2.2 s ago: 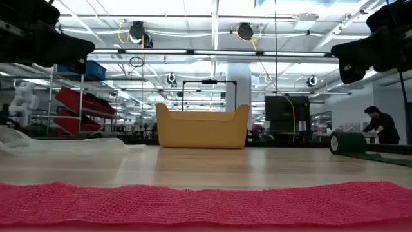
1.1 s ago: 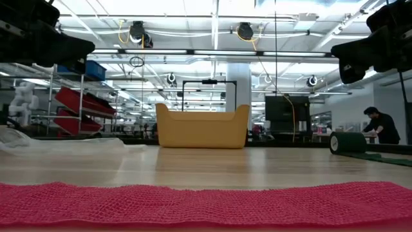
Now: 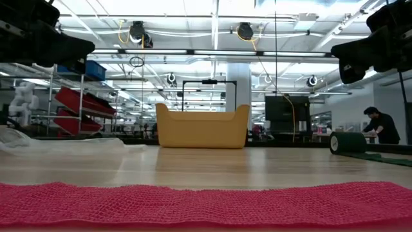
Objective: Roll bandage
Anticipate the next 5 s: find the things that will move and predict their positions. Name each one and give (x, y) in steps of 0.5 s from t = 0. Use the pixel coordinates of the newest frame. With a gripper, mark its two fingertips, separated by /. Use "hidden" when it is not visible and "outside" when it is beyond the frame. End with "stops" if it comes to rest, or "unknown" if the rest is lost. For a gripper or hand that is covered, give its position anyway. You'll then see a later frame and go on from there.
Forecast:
robot's left gripper: (94, 49)/(92, 48) (94, 49)/(92, 48) (94, 49)/(92, 48) (94, 49)/(92, 48) (94, 49)/(92, 48) (94, 49)/(92, 48) (94, 36)/(93, 34) (91, 13)/(89, 11) outside outside outside
robot's right gripper: (330, 51)/(330, 51) (330, 51)/(330, 51) (330, 51)/(330, 51) (330, 51)/(330, 51) (330, 51)/(330, 51) (330, 51)/(330, 51) (330, 51)/(330, 51) (330, 51)/(330, 51) (329, 50)/(329, 50) (329, 15)/(329, 15) outside

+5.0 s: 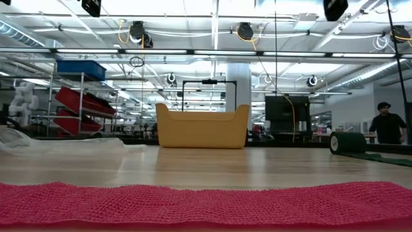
robot's left gripper: outside outside (131, 13)/(130, 12) (135, 24)/(134, 22) (139, 20)/(138, 18) (124, 70)/(124, 69) (130, 64)/(130, 63) (116, 104)/(119, 103) (111, 135)/(113, 138) (117, 147)/(119, 151) (119, 149)/(118, 149)
robot's right gripper: outside (285, 9)/(285, 9) (272, 6)/(272, 6) (270, 7)/(270, 7) (282, 22)/(282, 22) (280, 24)/(280, 24) (277, 12)/(277, 12) (276, 7)/(276, 7) stops

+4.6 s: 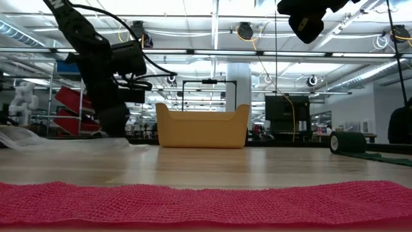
robot's left gripper: (118, 149)/(119, 152) (124, 143)/(124, 143) (146, 115)/(145, 111) (178, 80)/(177, 72) (196, 86)/(195, 80) (198, 85)/(196, 79) (206, 64)/(205, 56) (190, 80)/(187, 73) (190, 78)/(186, 70) (193, 74)/(190, 67) (223, 41)/(221, 31)
robot's right gripper: (277, 8)/(277, 8) (277, 8)/(277, 8) (277, 8)/(277, 8) (303, 18)/(303, 18) (310, 54)/(310, 54) (319, 79)/(322, 83) (323, 105)/(334, 106) (338, 116)/(351, 114) (351, 118)/(365, 113) (360, 123)/(373, 115) (366, 130)/(377, 121)

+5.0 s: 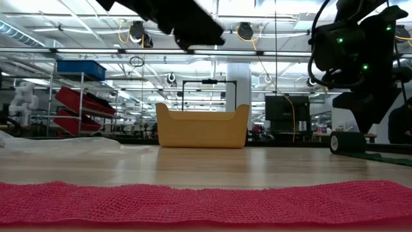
green bandage roll: (358, 147) (358, 147) (358, 147) (358, 147) (350, 148) (346, 149) stops
robot's left gripper: (223, 41)/(221, 31) (260, 47)/(257, 34) (263, 42)/(261, 28) (262, 45)/(259, 31) (260, 48)/(258, 35) (260, 48)/(258, 35) (256, 53)/(252, 41) (245, 71)/(239, 61) (258, 59)/(260, 54) (270, 58)/(272, 52) (270, 57)/(272, 51)
robot's right gripper: (366, 130)/(377, 121) (364, 127)/(376, 119) (360, 128)/(369, 119) (357, 138)/(363, 127) (344, 129)/(354, 124) (340, 122)/(336, 114) (345, 132)/(348, 123) (320, 133)/(330, 129) (327, 125)/(334, 123) (353, 124)/(349, 115) (352, 144)/(347, 130)

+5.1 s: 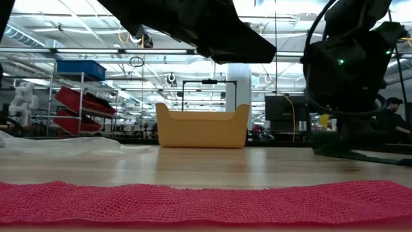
green bandage roll: (343, 149) (336, 148) (334, 147) (335, 147) (335, 148) (334, 148) (334, 148) (333, 148) (329, 147) (327, 147) (325, 145)
robot's left gripper: (270, 57)/(272, 51) (271, 55)/(272, 48) (265, 64)/(264, 58) (238, 74)/(226, 66) (234, 75)/(219, 68) stops
robot's right gripper: (344, 148)/(339, 133) (327, 149)/(325, 136) (330, 142)/(322, 126) (331, 137)/(322, 118) (338, 125)/(331, 104) (337, 133)/(332, 112) (335, 135)/(329, 114) (330, 135)/(325, 116) (320, 137)/(315, 118) (314, 137)/(310, 119) (311, 131)/(309, 124)

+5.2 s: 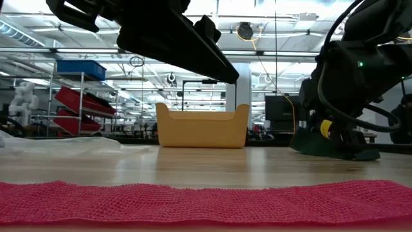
green bandage roll: (324, 145) (301, 117) (288, 71) (285, 9) hidden (293, 138) (290, 141) stops
robot's left gripper: (235, 73)/(219, 67) (228, 28)/(211, 14) outside outside outside outside outside outside outside outside outside
robot's right gripper: (311, 131)/(309, 124) (298, 109)/(297, 104) (279, 43)/(278, 39) outside outside (299, 54)/(298, 52) (286, 65)/(286, 64) (279, 101)/(277, 101) (293, 121)/(287, 120) (288, 127)/(283, 125) (284, 131)/(279, 130)

